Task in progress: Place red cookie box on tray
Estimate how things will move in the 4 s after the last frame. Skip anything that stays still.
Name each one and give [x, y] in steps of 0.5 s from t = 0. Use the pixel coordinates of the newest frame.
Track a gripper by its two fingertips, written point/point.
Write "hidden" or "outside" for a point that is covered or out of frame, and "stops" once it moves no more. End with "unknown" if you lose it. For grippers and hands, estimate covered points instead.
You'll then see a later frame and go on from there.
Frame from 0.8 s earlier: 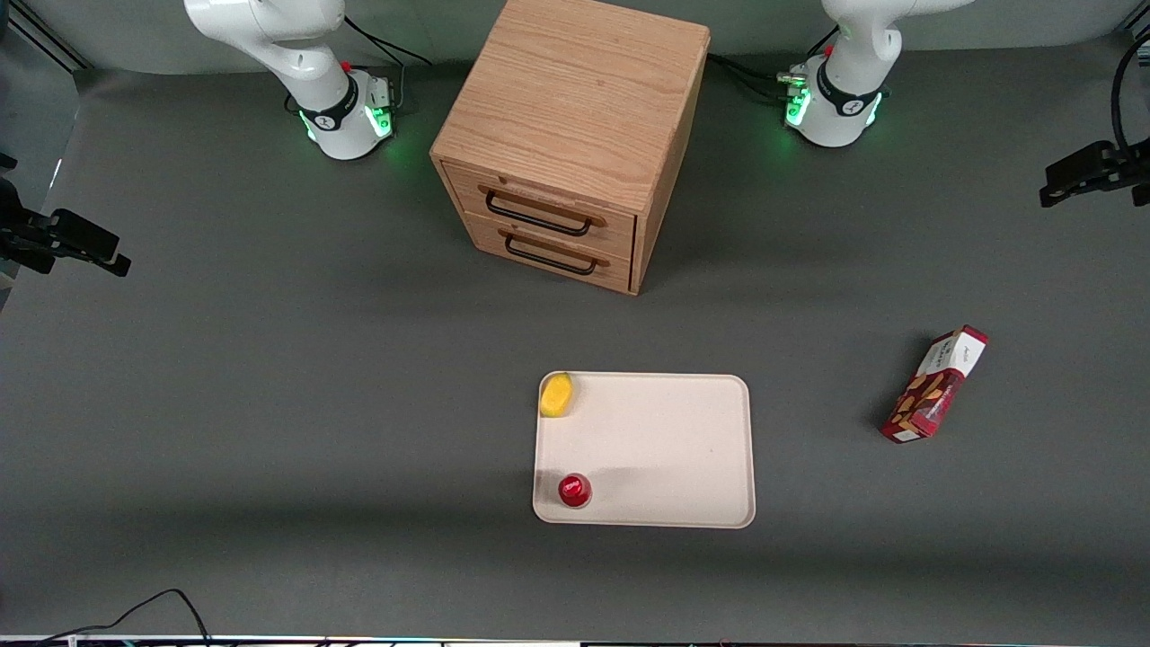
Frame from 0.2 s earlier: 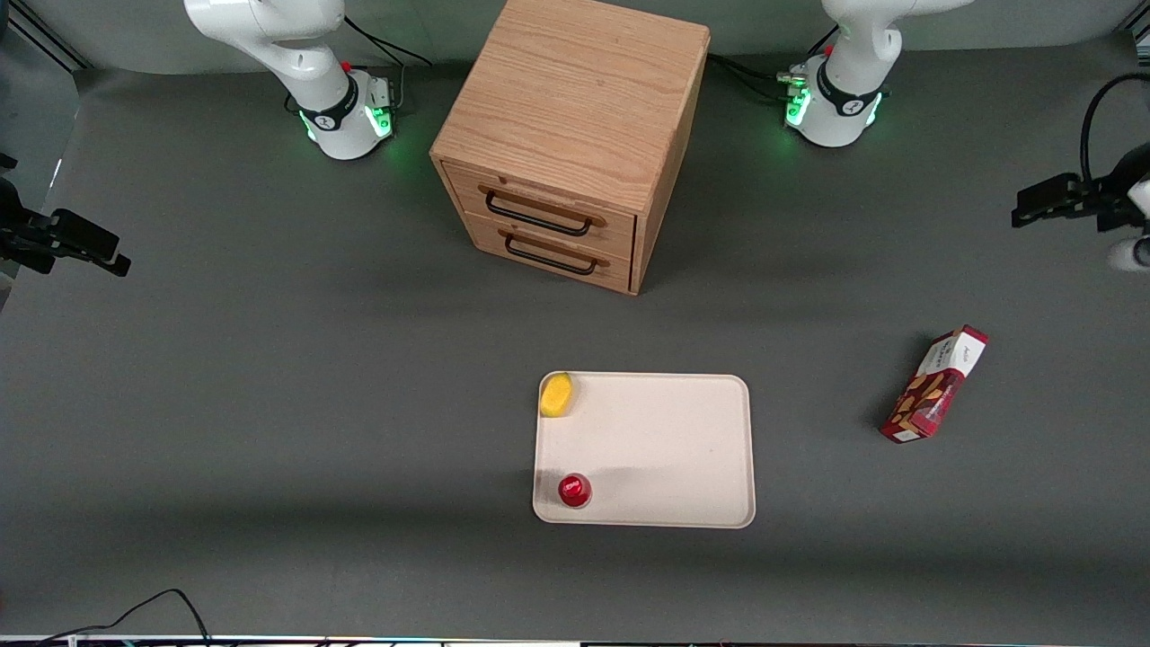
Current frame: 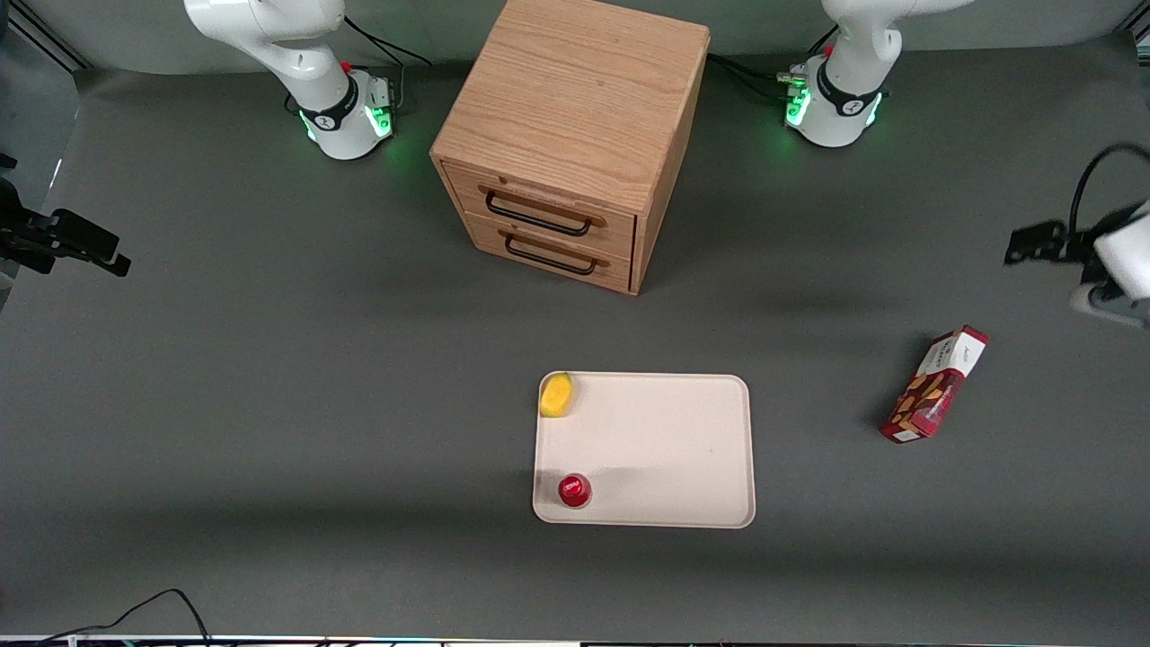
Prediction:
red cookie box: [934, 385] [935, 385] [938, 384] [939, 374] [882, 355] [767, 409] [740, 443] stops
gripper: [1009, 258]/[1080, 276] [940, 347]/[991, 372] [926, 376]/[948, 387] [955, 378]/[961, 380] [883, 343]/[891, 343] [755, 411]/[761, 411] [738, 445]/[754, 444] [807, 391]/[870, 388] [979, 261]/[1060, 262]

